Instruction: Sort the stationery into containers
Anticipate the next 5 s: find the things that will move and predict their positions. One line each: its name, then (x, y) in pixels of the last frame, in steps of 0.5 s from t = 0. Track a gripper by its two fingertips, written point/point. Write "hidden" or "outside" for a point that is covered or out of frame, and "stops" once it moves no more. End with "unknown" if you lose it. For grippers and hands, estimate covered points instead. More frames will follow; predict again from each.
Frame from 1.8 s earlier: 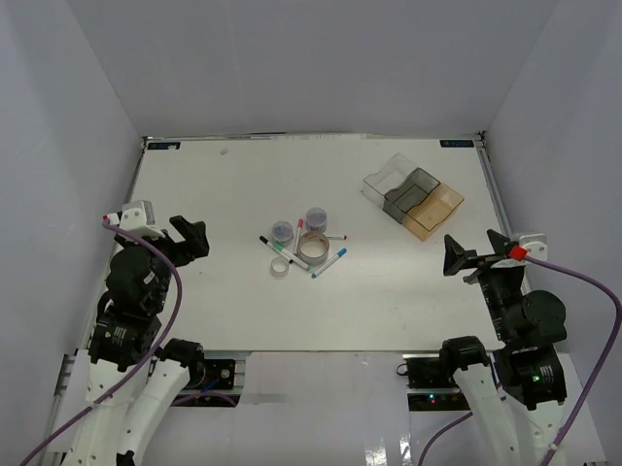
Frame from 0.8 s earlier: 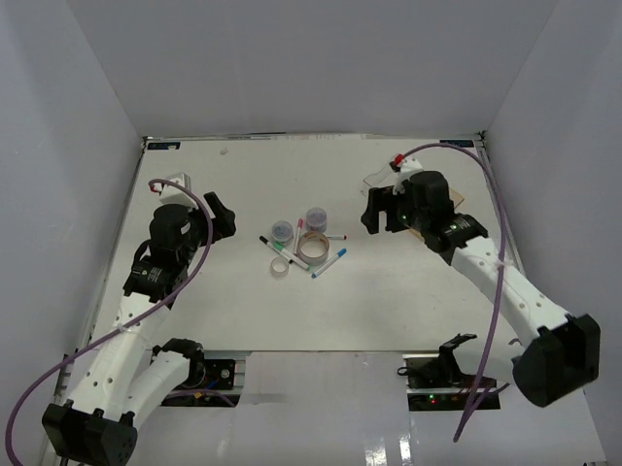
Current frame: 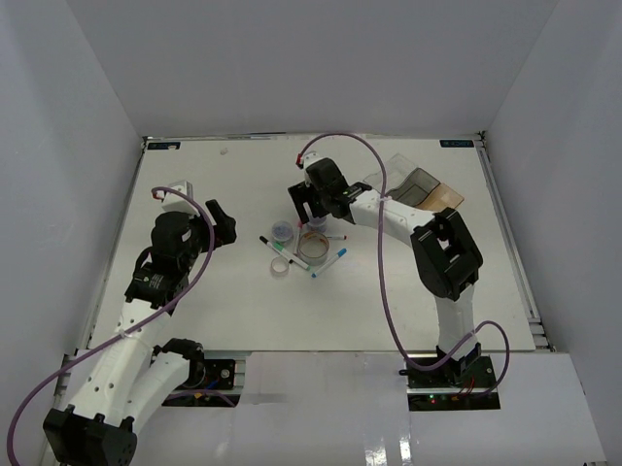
clear jar of paper clips: (316, 219) (316, 219) (318, 218) (356, 186) (391, 163) (397, 168) (397, 173) stops
robot's right gripper: (302, 213)/(326, 200) (302, 220)/(328, 209) (307, 218)/(325, 211) (341, 169)/(362, 164) (384, 154)/(405, 151) (389, 162)/(409, 160) (390, 161)/(410, 159) (387, 163)/(413, 159) (324, 172)/(352, 159) (272, 236)/(292, 216) (269, 239)/(289, 219)

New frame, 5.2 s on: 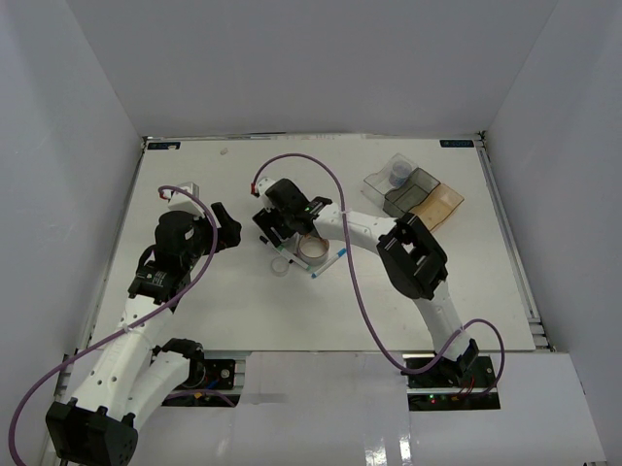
clear jar of paper clips: (282, 232) hidden hidden hidden (383, 182) stops
robot's left gripper: (209, 230)/(239, 224) (209, 230)/(239, 224) (210, 230)/(239, 224) (211, 231)/(240, 225) (211, 231)/(241, 225) (221, 238)/(250, 233) (260, 228)/(289, 224) (286, 244)/(310, 244) (294, 244)/(308, 243) (298, 244)/(306, 244) (302, 244)/(303, 244)
robot's right gripper: (271, 237)/(289, 221) (278, 231)/(293, 217) (342, 158)/(363, 151) (375, 165)/(395, 161) (373, 178)/(396, 175) (379, 173)/(410, 168) (399, 212)/(430, 208) (397, 232)/(427, 228) stops

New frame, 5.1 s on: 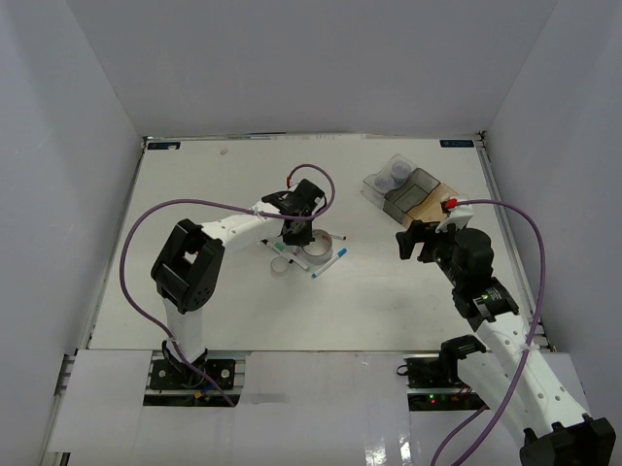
large tape roll: (317, 245) (329, 225) (335, 226) (337, 226) (339, 225) (372, 207) (410, 187) (410, 194) (412, 192) stops
robot's left gripper: (302, 244)/(303, 244) (313, 224)/(314, 223) (320, 222)/(320, 222) (322, 218)/(322, 218) (311, 219)/(331, 223) (275, 214)/(306, 216) (235, 234)/(267, 236) stops
robot's right gripper: (398, 233)/(429, 230) (378, 233)/(404, 226) (349, 226)/(368, 219) (333, 229)/(352, 222) (339, 224)/(350, 221) (387, 190)/(404, 192) (409, 174)/(425, 180) (411, 182)/(425, 190) (411, 180)/(425, 189) (412, 180)/(428, 190) (411, 170)/(436, 184)

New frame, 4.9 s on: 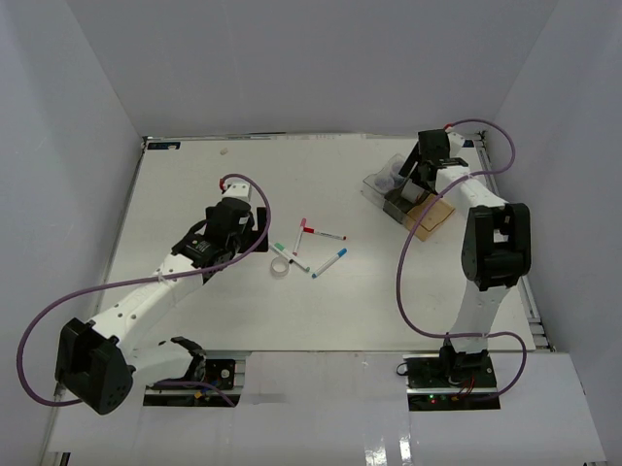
small clear tape roll: (279, 266) (279, 266) (279, 266) (279, 266) (281, 258) (276, 237) (272, 233) (272, 232) (280, 227) hidden hidden
robot's left gripper: (231, 235)/(263, 236) (244, 247)/(274, 251) (260, 260)/(276, 262) (270, 265)/(275, 265) (273, 259)/(275, 259) (271, 235)/(272, 235) (263, 232)/(264, 232) (264, 231)/(266, 231) (252, 231)/(275, 232) (244, 233)/(273, 232) (244, 235)/(272, 234)
robot's right gripper: (410, 174)/(434, 188) (416, 178)/(446, 186) (399, 228)/(426, 228) (397, 229)/(424, 227) (387, 234)/(411, 230) (317, 232)/(337, 221) (270, 232)/(290, 222) (269, 233)/(281, 227) (279, 227)/(284, 225) (384, 187)/(391, 187) (398, 191)/(404, 190)

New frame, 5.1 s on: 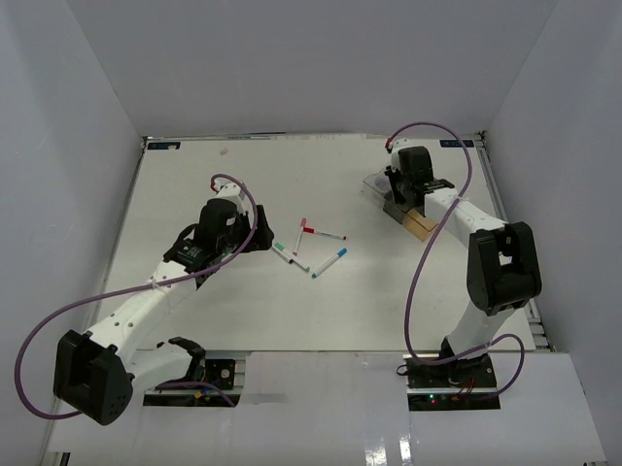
blue-capped marker: (329, 263) (329, 263) (329, 263) (329, 263) (331, 264) (348, 263) (391, 236) (441, 203) (435, 210) (432, 214) hidden
robot's right gripper: (398, 192)/(404, 190) (397, 196)/(407, 192) (391, 193)/(417, 190) (340, 231)/(364, 231) (330, 254)/(345, 255) (345, 258)/(348, 258) (408, 217)/(411, 218) (452, 186)/(455, 188) (444, 189)/(451, 194) (408, 186)/(425, 190) (331, 213)/(343, 199)

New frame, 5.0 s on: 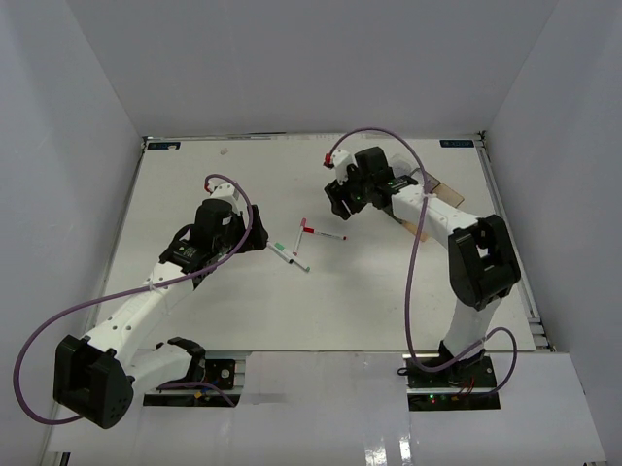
red-capped marker: (325, 234) (325, 234) (325, 234) (330, 234) (361, 236) (411, 218) (437, 211) (436, 220) stops
robot's left gripper: (237, 236)/(266, 234) (237, 236)/(266, 234) (237, 236)/(266, 234) (237, 236)/(266, 234) (237, 236)/(266, 234) (237, 236)/(266, 234) (237, 236)/(266, 234) (237, 236)/(266, 234) (234, 234)/(263, 231) (210, 223)/(241, 217) (205, 223)/(237, 217)
robot's right gripper: (333, 211)/(346, 198) (316, 233)/(324, 219) (318, 237)/(322, 227) (321, 233)/(322, 231) (353, 240)/(354, 238) (412, 198)/(415, 198) (434, 198)/(436, 199) (428, 198)/(441, 206) (382, 192)/(401, 192) (304, 245)/(316, 233) (292, 259)/(300, 248)

